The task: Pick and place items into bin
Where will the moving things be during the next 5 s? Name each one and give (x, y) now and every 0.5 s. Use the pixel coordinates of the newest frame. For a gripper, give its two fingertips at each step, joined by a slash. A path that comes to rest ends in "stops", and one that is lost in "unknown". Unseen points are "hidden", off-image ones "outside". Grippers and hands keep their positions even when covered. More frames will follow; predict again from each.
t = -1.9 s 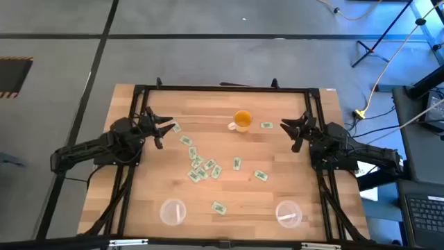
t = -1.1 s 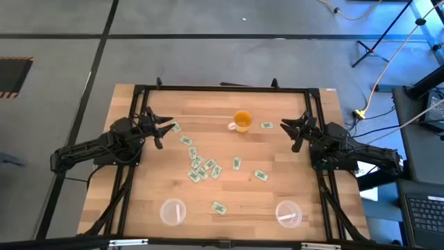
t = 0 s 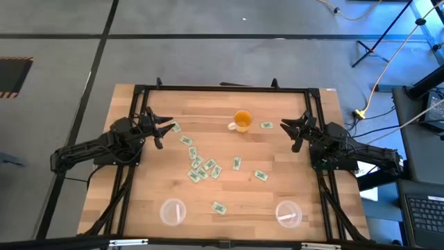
robot's right gripper: (280, 124)/(282, 120) (280, 124)/(282, 120) (280, 124)/(282, 120) (281, 124)/(282, 120) (281, 124)/(282, 121) (281, 124)/(282, 121) (280, 125)/(281, 122) (280, 125)/(281, 122) (280, 126)/(281, 123) (284, 119)/(285, 116) (274, 118)/(277, 116)

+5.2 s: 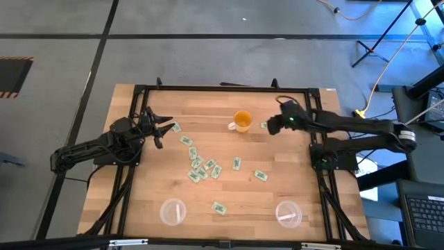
robot's right gripper: (271, 118)/(275, 117) (272, 120)/(276, 119) (269, 122)/(275, 120) (269, 124)/(275, 122) (271, 125)/(275, 124) (272, 125)/(274, 125) (273, 124)/(273, 124) (268, 136)/(269, 136) (283, 181)/(283, 181) (298, 210)/(298, 210) (288, 210)/(288, 210)

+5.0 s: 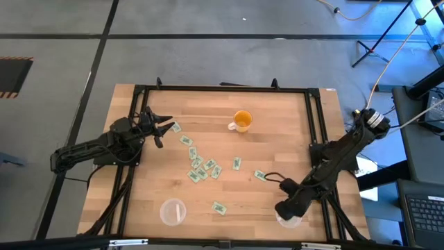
robot's right gripper: (289, 211)/(289, 211) (286, 213)/(287, 213) (286, 212)/(287, 212) (286, 212)/(289, 210) (285, 195)/(290, 193) (272, 175)/(278, 173) (266, 175)/(271, 174) (264, 177)/(268, 176) (266, 178)/(268, 178) (268, 177)/(268, 177) (268, 183)/(268, 183)

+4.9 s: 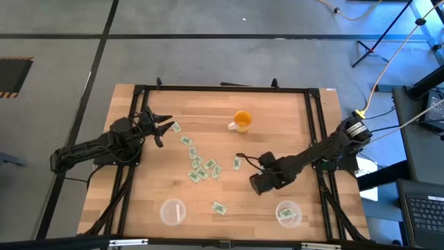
small green toy banknote: hidden (279, 201) hidden hidden hidden hidden hidden (284, 216) stops
robot's left gripper: (172, 117)/(174, 122) (172, 117)/(174, 122) (172, 117)/(174, 122) (172, 117)/(174, 122) (172, 117)/(174, 122) (172, 117)/(174, 122) (174, 119)/(175, 124) (176, 121)/(178, 125) (188, 136)/(187, 142) (194, 166)/(191, 171) (193, 175)/(190, 179)
robot's right gripper: (269, 175)/(269, 175) (284, 209)/(284, 209) (293, 217)/(293, 217) (292, 217)/(292, 216) (291, 217)/(293, 216) (286, 207)/(290, 206) (273, 172)/(277, 170) (263, 151)/(264, 149) (269, 140)/(270, 138) stops

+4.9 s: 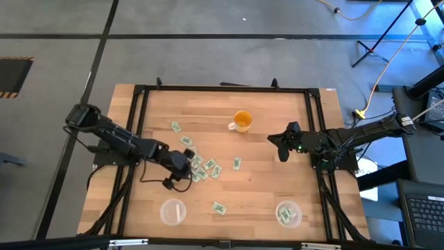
small green toy banknote: (194, 176) (194, 176) (194, 176) (194, 178) (188, 189) (179, 204) (175, 209) (174, 210) hidden hidden (176, 212)
robot's left gripper: (193, 175)/(190, 179) (192, 175)/(190, 179) (192, 177)/(191, 178) (194, 178)/(194, 178) (188, 197)/(188, 197) (176, 207)/(176, 207) (175, 208)/(175, 208) (172, 210)/(172, 210) (176, 207)/(173, 210) (191, 196)/(189, 200) (211, 201)/(209, 204)

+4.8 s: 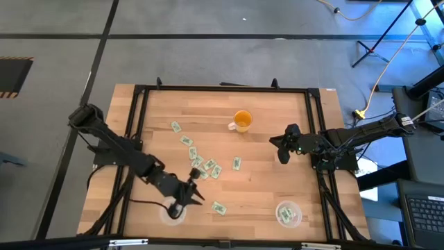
small green toy banknote: (219, 208) (219, 208) (219, 208) (219, 207) (216, 205) (214, 203) (195, 210) (179, 216) (176, 215) stops
robot's left gripper: (205, 200)/(203, 203) (215, 202)/(213, 205) (219, 201)/(216, 206) (217, 202)/(214, 206) (216, 203)/(216, 204) (210, 200)/(210, 200) (186, 205)/(186, 205) (176, 210)/(175, 211) (173, 209)/(173, 209) (174, 207)/(173, 209) (184, 195)/(183, 199)

